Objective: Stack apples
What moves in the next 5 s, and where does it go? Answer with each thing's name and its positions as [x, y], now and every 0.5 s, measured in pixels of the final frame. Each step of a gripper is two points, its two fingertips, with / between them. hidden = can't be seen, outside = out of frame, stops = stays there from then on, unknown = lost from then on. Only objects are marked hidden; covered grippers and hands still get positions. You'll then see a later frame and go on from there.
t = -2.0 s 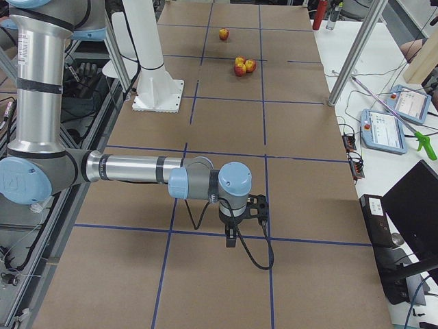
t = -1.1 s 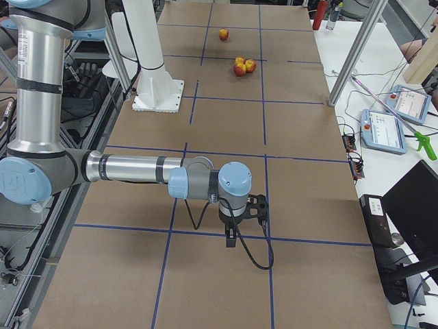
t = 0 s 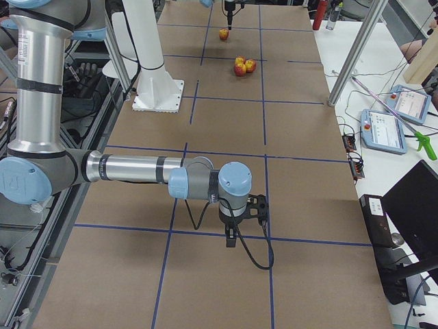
red-yellow apple: [224, 34] [224, 34] [224, 34] [224, 34] [224, 34] [225, 35] [233, 40] [241, 46] [247, 51] [245, 55] [243, 58]
right gripper: [230, 30]/[229, 26] [228, 33]/[227, 28] [225, 35]/[225, 31] [224, 36]/[224, 32] [224, 36]/[224, 32] [225, 37]/[225, 33] [234, 43]/[233, 39] [242, 49]/[241, 44] [249, 54]/[247, 50] [247, 58]/[246, 53] [245, 61]/[244, 56]

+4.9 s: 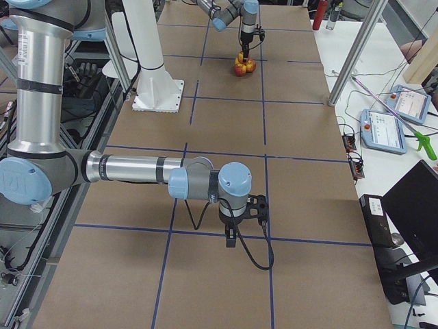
right gripper: [245, 60]/[244, 56] [245, 61]/[244, 56] [247, 51]/[246, 45] [250, 34]/[249, 29] [253, 18]/[252, 13] outside outside outside outside outside outside

